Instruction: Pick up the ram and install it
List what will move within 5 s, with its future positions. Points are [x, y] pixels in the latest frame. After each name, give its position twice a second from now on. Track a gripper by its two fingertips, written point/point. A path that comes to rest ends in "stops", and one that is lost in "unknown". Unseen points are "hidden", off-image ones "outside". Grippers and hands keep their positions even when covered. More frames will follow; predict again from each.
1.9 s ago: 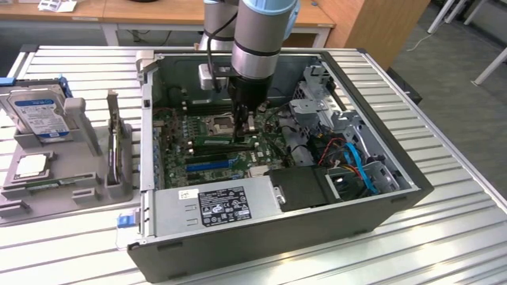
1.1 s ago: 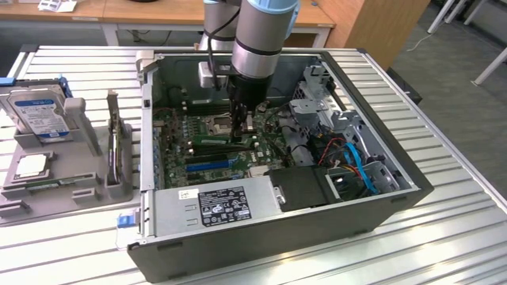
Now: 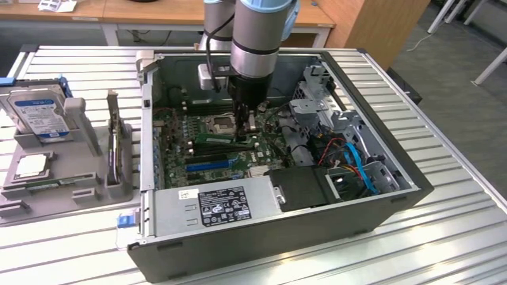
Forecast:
green RAM stick: [225, 139] [227, 137] [229, 134] [231, 133] [233, 133] [234, 133] [236, 133] [237, 132] [238, 132] [237, 132] [233, 133]
gripper: [240, 140]/[240, 141] [240, 137]/[241, 138] [241, 134]/[241, 135] [247, 133]/[247, 134] [249, 133]/[249, 133] [250, 132]/[251, 133] [251, 132]/[252, 132] [252, 131]/[253, 132] [254, 131]/[254, 132] [252, 131]/[252, 132] [247, 131]/[247, 132]

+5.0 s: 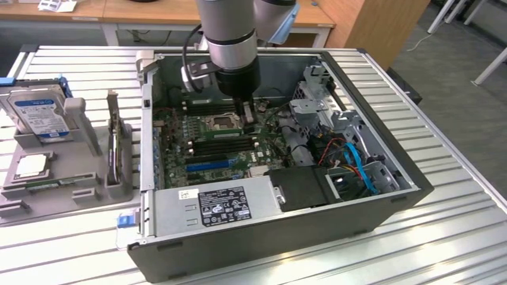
green RAM stick: [233, 133] [228, 133] [225, 134] [224, 135] [223, 136] [222, 136] stops
gripper: [247, 131]/[247, 132] [242, 132]/[242, 132] [238, 132]/[238, 133] [236, 132]/[236, 133] [236, 133]/[236, 134] [236, 134]/[236, 135] stops

